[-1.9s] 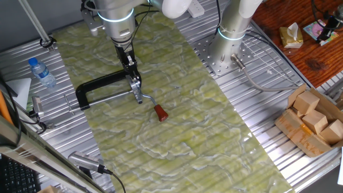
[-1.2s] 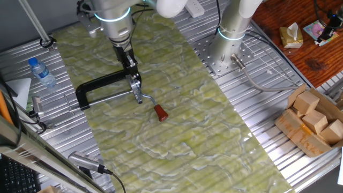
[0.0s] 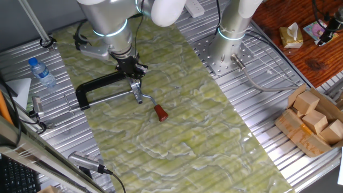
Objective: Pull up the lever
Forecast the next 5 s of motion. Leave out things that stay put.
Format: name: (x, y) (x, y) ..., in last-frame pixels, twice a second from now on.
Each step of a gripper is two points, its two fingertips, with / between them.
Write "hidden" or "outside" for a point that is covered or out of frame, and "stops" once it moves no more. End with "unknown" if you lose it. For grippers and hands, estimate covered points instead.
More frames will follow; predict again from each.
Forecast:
gripper: (140, 81)/(140, 81) (142, 82)/(142, 82) (142, 82)/(142, 82) (142, 82)/(142, 82) (150, 88)/(150, 88) (156, 94)/(151, 95) (158, 98)/(153, 100) (161, 99)/(154, 102) (159, 100)/(155, 102) stops

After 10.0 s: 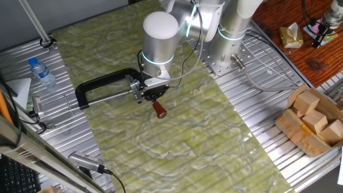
red-handled metal lever: (154, 104) (154, 103) (154, 103) (154, 102) (155, 101) (154, 97) (153, 93) (152, 91) (152, 88) stops
gripper: (157, 100)/(155, 101) (157, 99)/(155, 100) (157, 99)/(155, 99) (157, 98)/(155, 99) (157, 98)/(155, 99) (156, 94)/(154, 95) (156, 89)/(154, 90) (155, 87)/(153, 88) (155, 85)/(153, 86) stops

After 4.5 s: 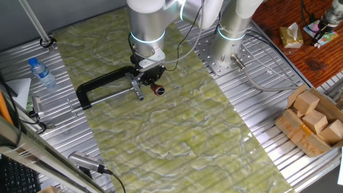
red-handled metal lever: (152, 87) (152, 86) (151, 86) (151, 85) (150, 83) (150, 81) (149, 79) (149, 79) (149, 77) stops
gripper: (155, 84)/(153, 85) (154, 83)/(152, 84) (153, 83)/(151, 84) (153, 83)/(151, 84) (153, 81)/(151, 82) (152, 79)/(150, 80) (152, 78)/(150, 79) (152, 77)/(150, 78) stops

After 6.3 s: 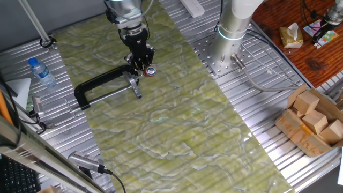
red-handled metal lever: (145, 73) (145, 72) (144, 71) (144, 70) (143, 68) (143, 67) (142, 65) stops
gripper: (148, 73)/(146, 74) (148, 73)/(146, 74) (147, 71)/(145, 72) (147, 70)/(145, 71) (147, 69)/(145, 70) (146, 67)/(144, 68) (145, 66)/(144, 67) stops

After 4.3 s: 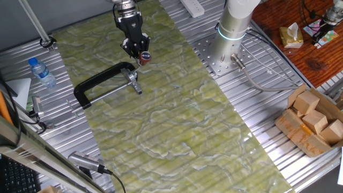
red-handled metal lever: (141, 63) (141, 63) (141, 64) (140, 65) (141, 69) stops
gripper: (145, 64)/(143, 65) (145, 65)/(143, 65) (145, 65)/(143, 66) (145, 67)/(143, 68) (145, 70)/(143, 71) stops

